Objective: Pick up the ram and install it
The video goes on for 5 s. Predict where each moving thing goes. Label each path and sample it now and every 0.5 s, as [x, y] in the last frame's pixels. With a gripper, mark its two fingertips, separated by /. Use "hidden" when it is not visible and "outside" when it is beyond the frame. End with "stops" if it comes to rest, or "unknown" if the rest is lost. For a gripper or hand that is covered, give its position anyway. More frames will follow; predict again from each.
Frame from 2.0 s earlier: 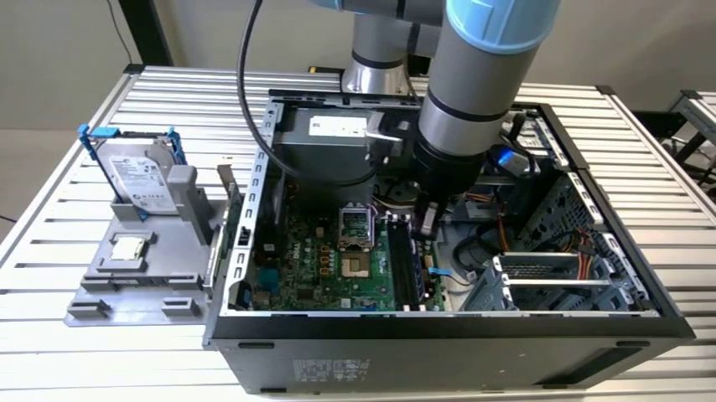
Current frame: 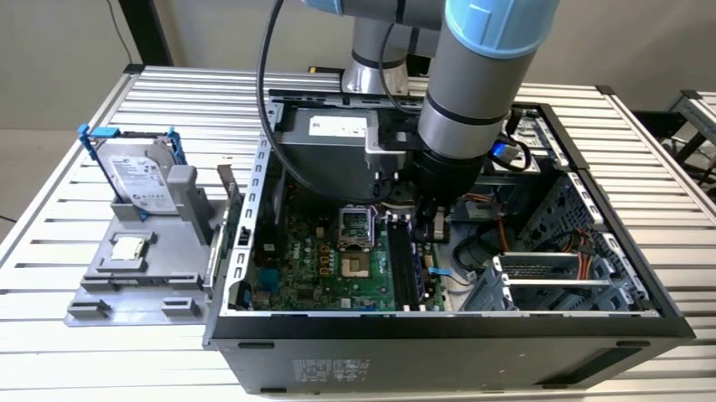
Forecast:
gripper: [417, 239]/[417, 239] [417, 240]/[417, 240] [418, 242]/[418, 242] [418, 245]/[418, 245] [418, 246]/[418, 246] [417, 250]/[417, 250] [416, 252]/[416, 252] [418, 246]/[418, 246] [421, 237]/[421, 237] [425, 226]/[425, 226] [427, 221]/[427, 221]

